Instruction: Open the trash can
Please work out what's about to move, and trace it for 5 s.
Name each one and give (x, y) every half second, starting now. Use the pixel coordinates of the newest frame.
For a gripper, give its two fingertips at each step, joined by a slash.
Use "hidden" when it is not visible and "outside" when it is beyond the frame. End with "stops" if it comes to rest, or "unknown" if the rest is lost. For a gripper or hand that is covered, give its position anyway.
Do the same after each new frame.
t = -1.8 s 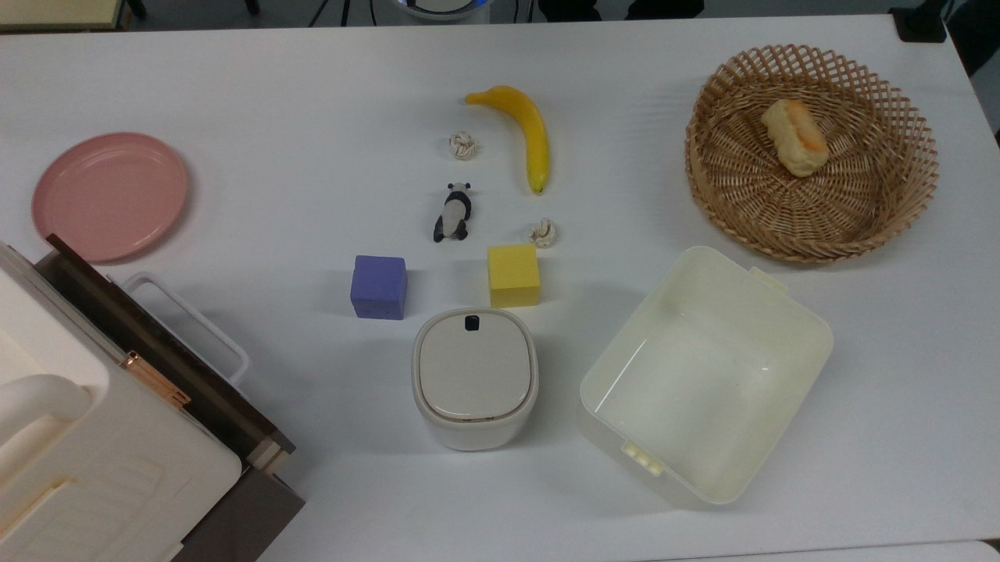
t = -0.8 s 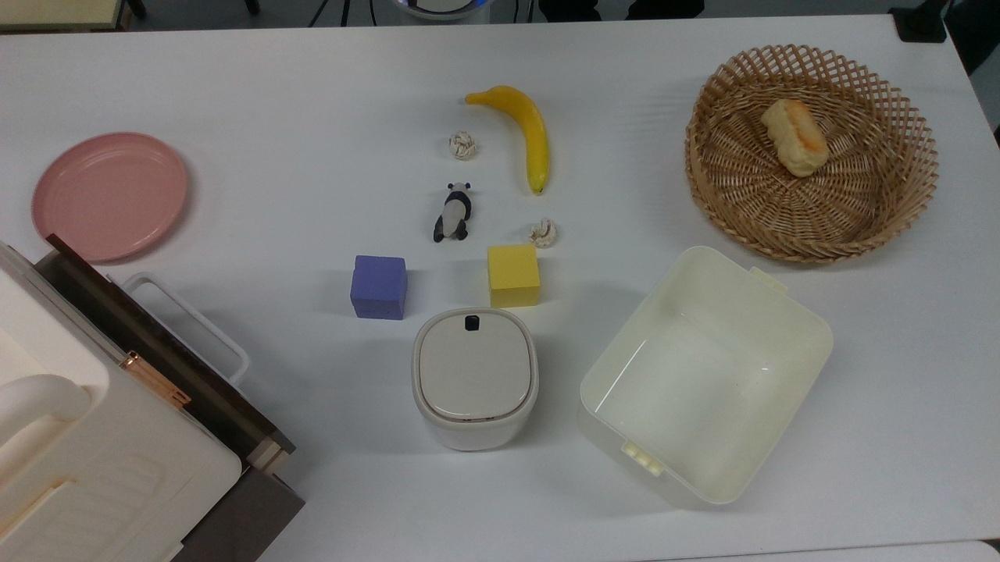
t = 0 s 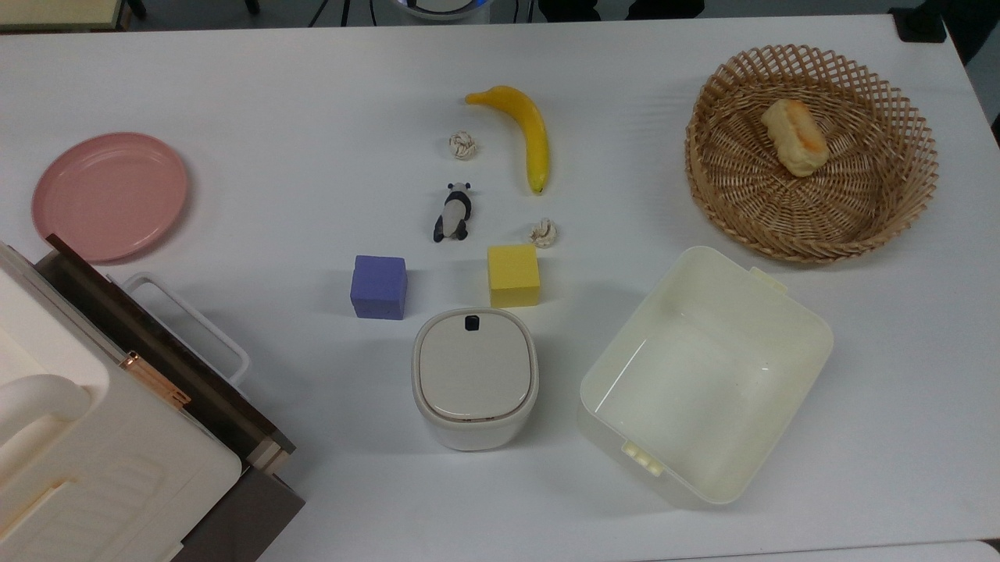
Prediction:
gripper: (324, 2)/(410, 10) (325, 3)/(411, 11) (365, 7)/(451, 11) (411, 13)/(496, 11) (410, 17)/(496, 16) (404, 33)/(490, 33) (431, 42)/(461, 42) (445, 43)/(446, 43) (446, 57)/(447, 57) (442, 124)/(443, 124) (437, 240)/(438, 240)

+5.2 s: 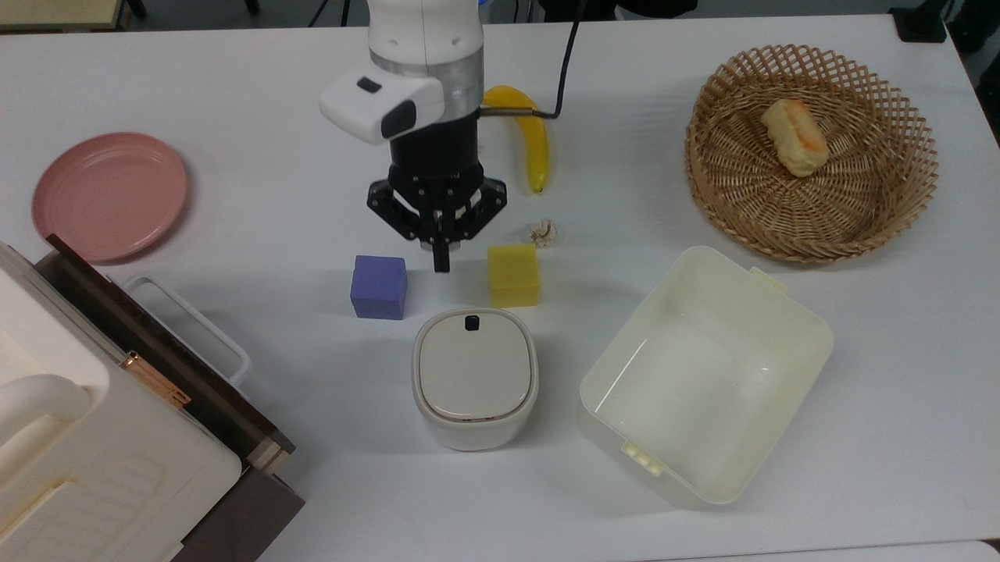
gripper: (443, 270)/(444, 270) (459, 322)/(459, 322) (488, 345)/(489, 344) (492, 347)/(493, 347) (491, 345)/(491, 345) (477, 287)/(478, 287) (451, 165)/(452, 165) (421, 58)/(421, 58) (420, 51)/(421, 51) (417, 51)/(424, 51) (387, 45)/(452, 48)

